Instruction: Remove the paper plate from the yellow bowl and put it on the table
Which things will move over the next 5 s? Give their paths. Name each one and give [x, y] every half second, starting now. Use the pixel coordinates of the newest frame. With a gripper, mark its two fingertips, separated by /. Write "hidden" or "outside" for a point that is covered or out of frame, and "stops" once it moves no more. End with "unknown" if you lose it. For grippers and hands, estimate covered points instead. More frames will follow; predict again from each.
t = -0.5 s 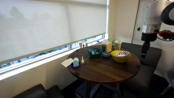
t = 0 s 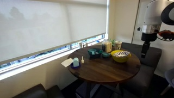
gripper: [145, 53]/[143, 57] [145, 53]/[143, 57] [145, 53]/[143, 57] [145, 53]/[143, 57] [145, 53]/[143, 57] [145, 52]/[142, 56] [142, 46]/[135, 47] [137, 51]/[127, 51] [138, 54]/[128, 53] [135, 52]/[125, 50] [133, 55]/[126, 53]

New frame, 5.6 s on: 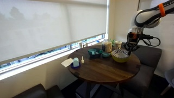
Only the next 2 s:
patterned paper plate: [121, 54] [122, 53] [123, 37] [113, 37] [109, 53]
gripper: [129, 55]/[129, 55] [129, 51]/[129, 51] [132, 36]/[131, 36] [124, 35]/[123, 35] [117, 50]/[117, 50]

